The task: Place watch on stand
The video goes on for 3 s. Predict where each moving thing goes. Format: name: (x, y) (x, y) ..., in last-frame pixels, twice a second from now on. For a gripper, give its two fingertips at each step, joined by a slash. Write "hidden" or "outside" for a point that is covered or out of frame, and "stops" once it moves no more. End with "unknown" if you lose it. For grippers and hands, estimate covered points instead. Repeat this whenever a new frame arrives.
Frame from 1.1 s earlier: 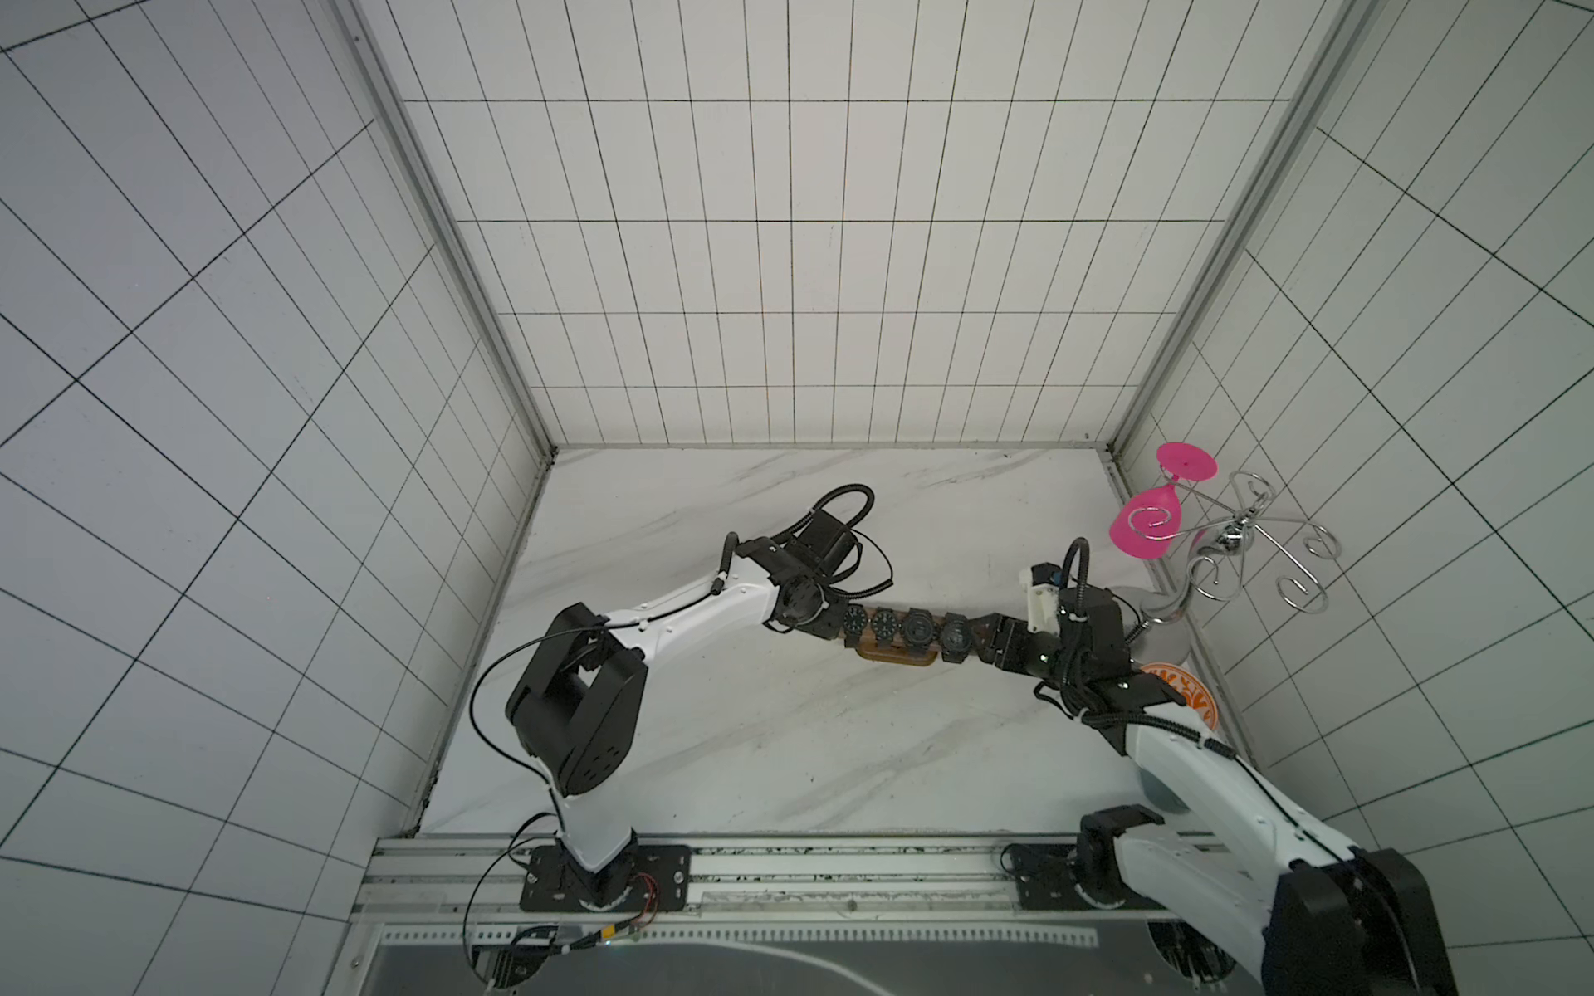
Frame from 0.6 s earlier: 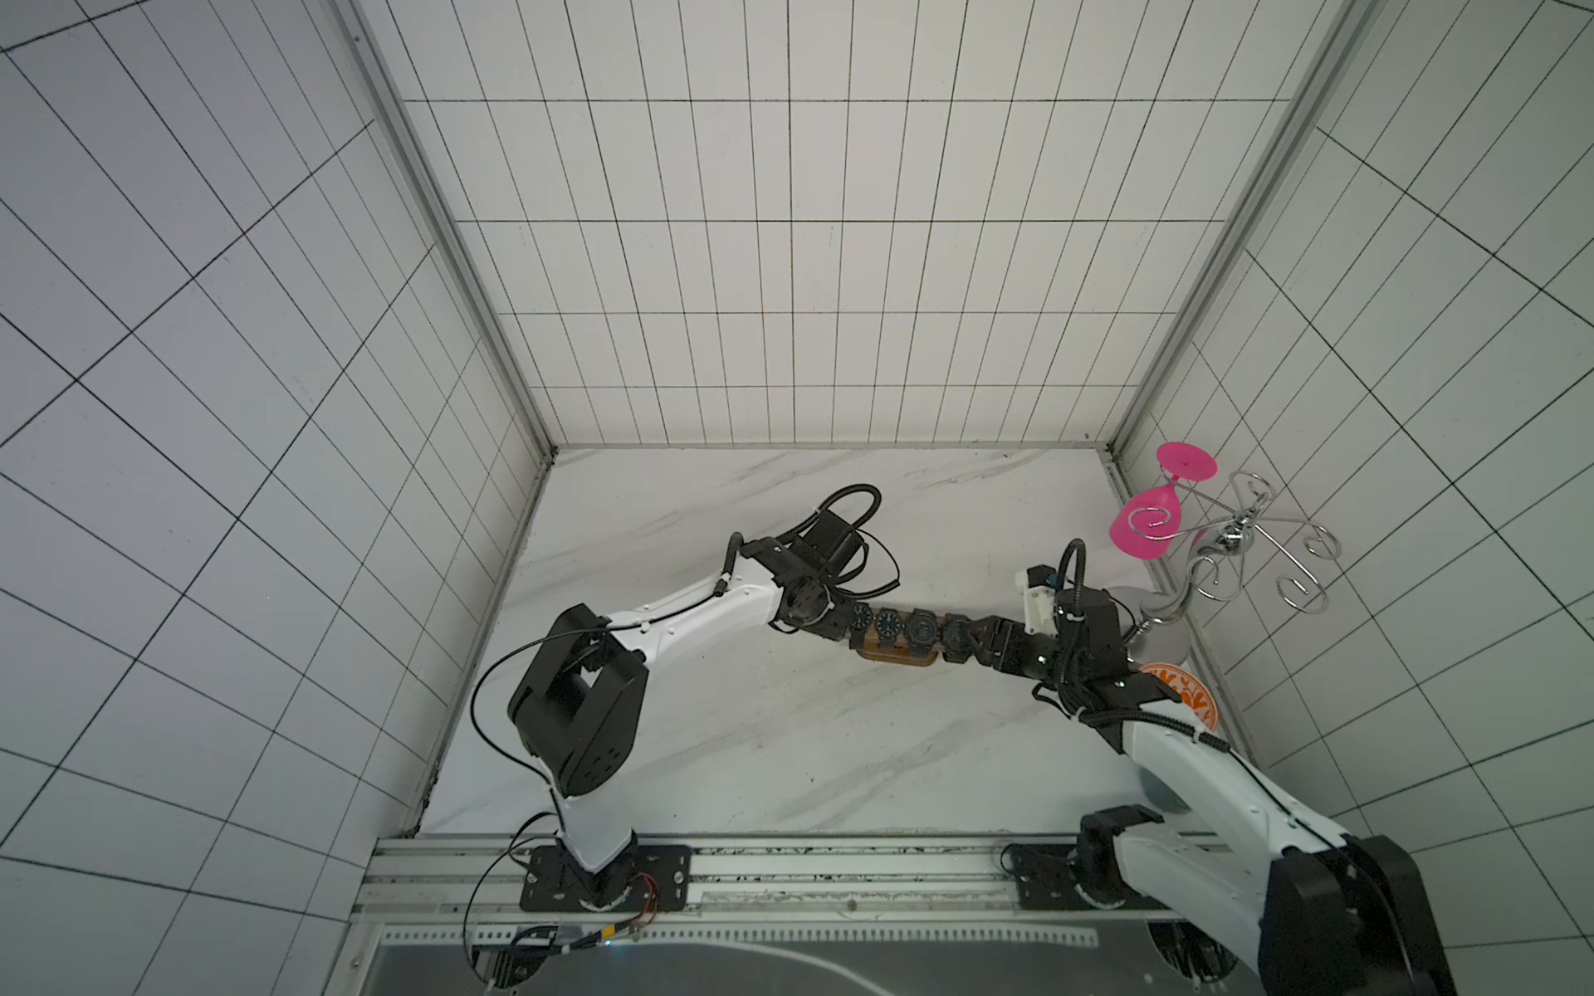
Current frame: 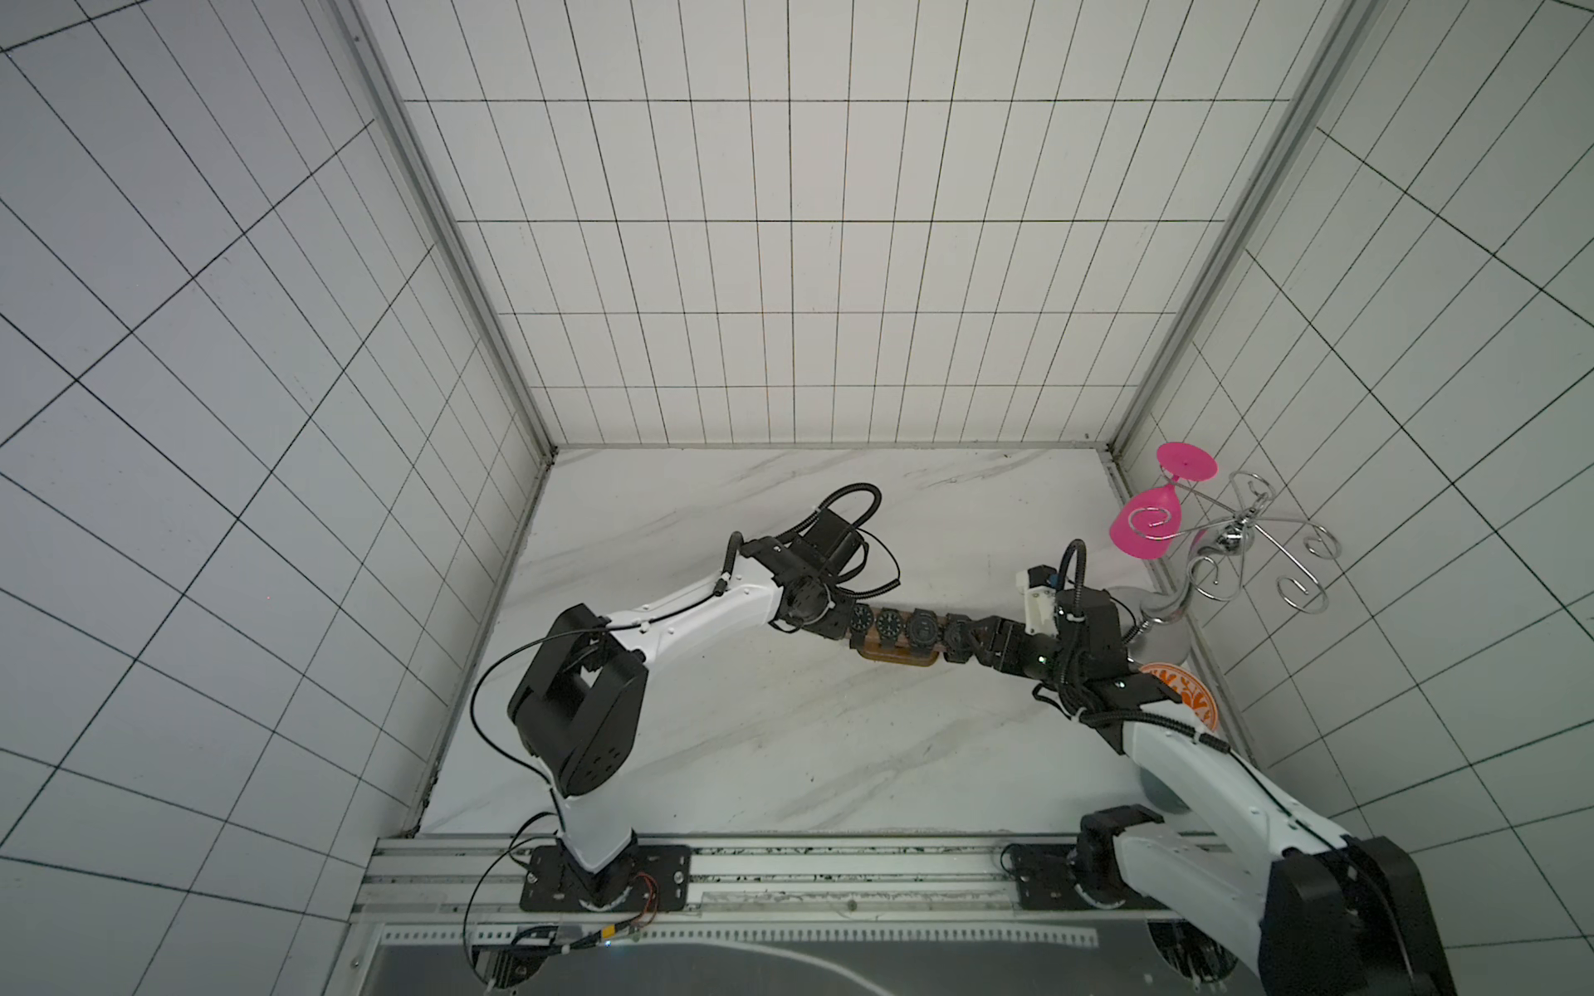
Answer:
left gripper: (829, 627)/(844, 613) (831, 627)/(853, 608) (813, 615)/(838, 600) (712, 570)/(755, 576) (602, 598)/(684, 602) (598, 588)/(680, 573) (599, 588)/(680, 573)
right gripper: (976, 650)/(981, 625) (980, 650)/(986, 625) (986, 647)/(990, 621) (1008, 628)/(1011, 592) (1023, 595)/(1037, 553) (1019, 608)/(1031, 565) (1024, 611)/(1036, 569)

